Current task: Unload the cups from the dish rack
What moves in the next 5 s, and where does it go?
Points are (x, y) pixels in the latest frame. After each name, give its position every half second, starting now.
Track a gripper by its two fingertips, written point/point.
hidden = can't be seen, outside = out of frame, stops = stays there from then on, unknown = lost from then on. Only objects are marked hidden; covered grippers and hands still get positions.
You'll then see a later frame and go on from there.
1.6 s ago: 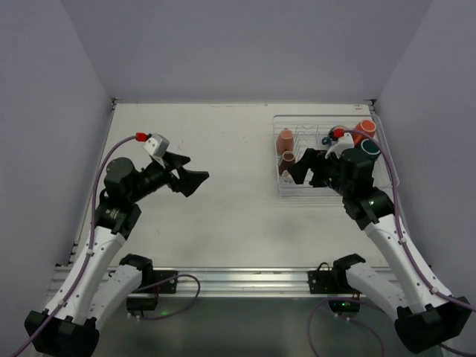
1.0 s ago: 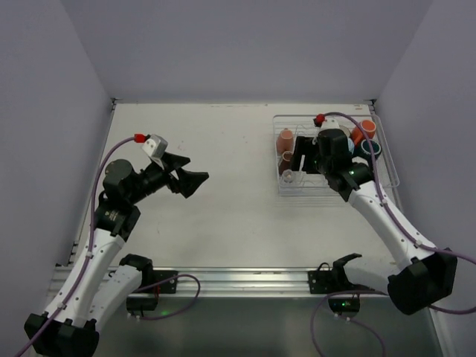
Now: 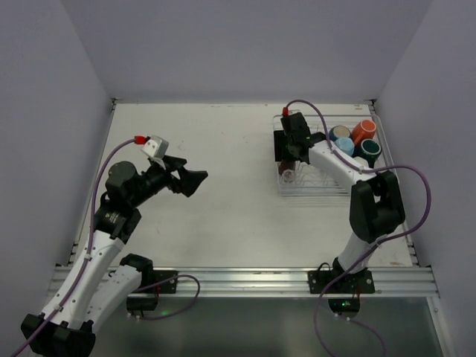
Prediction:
dark brown patterned mug: (287, 162) (291, 153) (278, 157) (246, 176) (242, 178) (241, 175) (233, 167) (218, 149) (181, 154) (172, 162) (173, 163)
robot's left gripper: (187, 160)/(206, 173) (188, 162)/(205, 173) (202, 161)/(216, 172) (229, 169)/(234, 176) (211, 165)/(221, 169) (223, 188)/(230, 188) (237, 184)/(241, 184) (229, 170)/(230, 170) (181, 154)/(182, 154) (175, 166)/(179, 166) (167, 163)/(184, 163)
robot's right gripper: (280, 157)/(297, 156) (284, 153)/(297, 152) (286, 137)/(299, 138) (248, 156)/(252, 156) (244, 159)/(248, 161) (244, 156)/(248, 159) (242, 158)/(247, 162) (239, 164)/(248, 170) (248, 181)/(265, 180) (252, 186)/(270, 184) (253, 185)/(272, 183)

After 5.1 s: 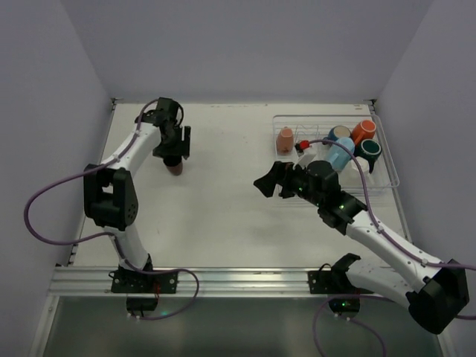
salmon pink mug: (285, 141) (285, 141) (285, 141) (285, 141) (287, 138) (296, 126) (276, 147) (261, 156) (235, 143) (209, 152) (205, 161)
robot's left gripper: (167, 158)/(186, 158) (181, 135)/(202, 138) (192, 163)/(212, 174) (196, 168)/(216, 181) (195, 168)/(216, 180) (213, 161)/(230, 170) (248, 165)/(259, 166) (262, 160)/(264, 160) (243, 145)/(245, 146) (213, 161)/(214, 161) (206, 163)/(208, 163)
robot's right gripper: (255, 181)/(275, 179) (281, 141)/(298, 143) (280, 127)/(295, 129) (281, 133)/(298, 134) (282, 131)/(295, 132) (297, 112)/(312, 115) (280, 139)/(289, 143) (272, 143)/(278, 147) (263, 153)/(275, 158) (269, 166)/(285, 169) (267, 170)/(284, 171)

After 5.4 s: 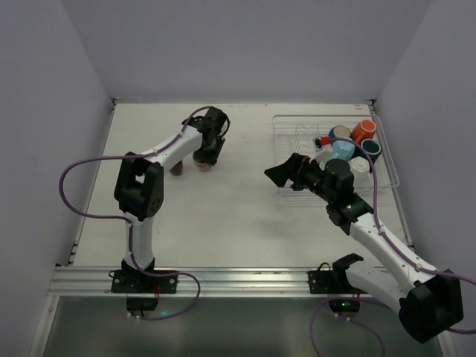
small clear glass: hidden hidden (288, 176) (288, 176) hidden hidden (254, 168) (250, 159) (247, 152) hidden (237, 160)
robot's left gripper: (204, 163)/(211, 166) (198, 156)/(217, 163) (199, 123)/(226, 129) (188, 118)/(210, 127) (190, 124)/(212, 130) (203, 136)/(222, 144) (235, 169)/(243, 173) (249, 173)/(251, 174) (249, 139)/(250, 139) (241, 158)/(242, 158) (242, 166)/(242, 166)
robot's right gripper: (266, 171)/(283, 172) (277, 172)/(289, 173) (285, 164)/(300, 165) (281, 173)/(298, 174) (282, 175)/(298, 175) (285, 161)/(299, 162) (265, 162)/(274, 163) (255, 168)/(259, 168) (261, 175)/(275, 176) (281, 179)/(301, 180) (282, 183)/(302, 183)

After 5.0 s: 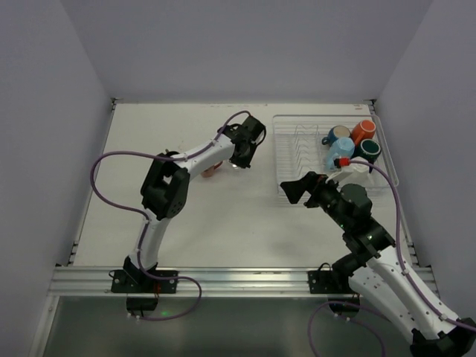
white faceted mug: (358, 170) (358, 170) (358, 170) hidden (352, 173) (351, 174) (351, 175) (352, 169) (340, 160) (305, 161) (286, 167)
robot's left gripper: (241, 166)/(242, 166) (236, 165)/(244, 169) (236, 139)/(258, 148) (198, 141)/(221, 158) (194, 175)/(215, 194) (192, 176)/(214, 195) (189, 176)/(212, 194) (191, 176)/(213, 194) (213, 179)/(232, 197) (260, 178)/(273, 186) (277, 166)/(283, 168)
robot's right gripper: (282, 183)/(302, 183) (282, 184)/(302, 184) (292, 178)/(315, 180) (325, 161)/(350, 172) (351, 158)/(378, 170) (343, 162)/(368, 169) (346, 164)/(368, 171) (353, 152)/(375, 160) (345, 143)/(365, 153) (309, 150)/(317, 157) (289, 162)/(292, 165)

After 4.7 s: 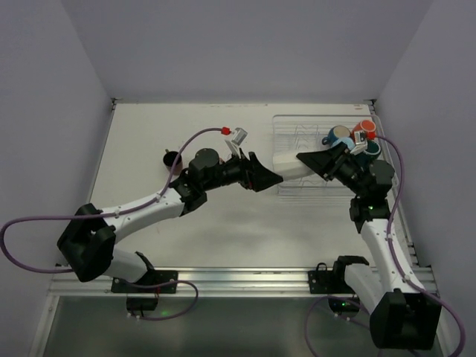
white faceted mug: (292, 165) (281, 168) hidden (171, 185) (170, 189) (170, 190) (170, 190) hidden hidden (170, 190) (170, 190)
light blue mug: (340, 152) (340, 152) (340, 152) (340, 152) (340, 152) (340, 152) (340, 152) (340, 152) (340, 152) (336, 149) (314, 148)
robot's left gripper: (270, 172)/(282, 178) (279, 165)/(279, 166) (214, 165)/(216, 165) (179, 185)/(181, 186) (180, 184)/(184, 184) (168, 176)/(191, 178) (179, 143)/(203, 151) (200, 170)/(219, 188) (200, 171)/(219, 188) (202, 172)/(222, 188) (222, 174)/(239, 188)
robot's right gripper: (299, 154)/(304, 159) (286, 163)/(288, 166) (287, 172)/(295, 171) (286, 177)/(296, 175) (285, 179)/(296, 177) (290, 173)/(306, 175) (324, 147)/(348, 158) (342, 139)/(367, 149) (334, 145)/(359, 153) (330, 147)/(351, 152) (317, 140)/(339, 145)

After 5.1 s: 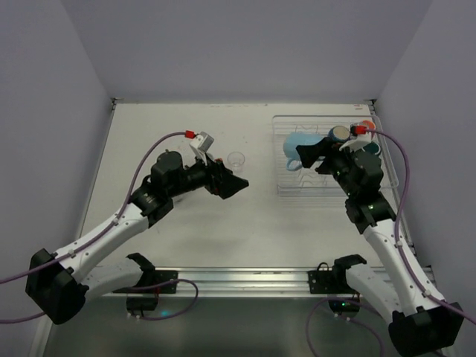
light blue mug: (303, 148) (271, 177) (263, 177) (226, 184) (206, 191) (204, 189) stops
robot's left gripper: (233, 172)/(248, 183) (258, 176)/(269, 183) (261, 178)/(262, 179) (227, 180)/(230, 181) (212, 192)/(214, 193) (205, 188)/(217, 194) (199, 167)/(223, 177) (200, 172)/(221, 188) (203, 176)/(224, 195) stops
robot's right gripper: (299, 147)/(317, 149) (271, 175)/(278, 174) (269, 177)/(274, 176) (271, 181)/(282, 181) (271, 184)/(283, 184) (271, 183)/(285, 183) (294, 148)/(316, 154) (343, 141)/(366, 154) (355, 141)/(378, 154) (358, 143)/(381, 155) (356, 145)/(377, 155)

